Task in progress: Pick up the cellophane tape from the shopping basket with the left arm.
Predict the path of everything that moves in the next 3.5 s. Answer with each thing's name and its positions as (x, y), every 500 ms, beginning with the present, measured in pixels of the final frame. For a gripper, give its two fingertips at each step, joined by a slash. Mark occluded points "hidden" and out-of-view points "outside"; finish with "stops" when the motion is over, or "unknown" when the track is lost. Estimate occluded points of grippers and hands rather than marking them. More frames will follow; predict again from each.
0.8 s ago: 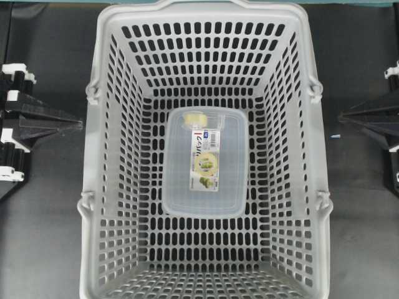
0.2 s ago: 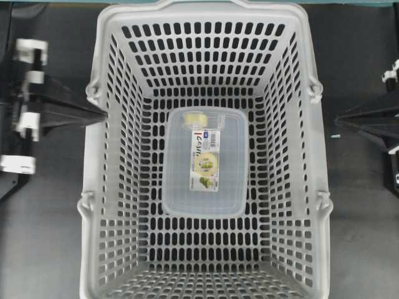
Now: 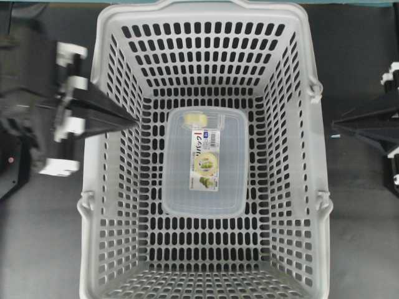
robot's left gripper: (141, 121)/(140, 126) (175, 132)/(175, 137) (196, 122)/(193, 170) (212, 143)/(205, 188) (212, 141)/(206, 184) (207, 146)/(201, 188) (211, 155)/(207, 181) (210, 153)/(206, 178)
robot's right gripper: (351, 126)/(350, 112) (352, 149)/(348, 97) stops

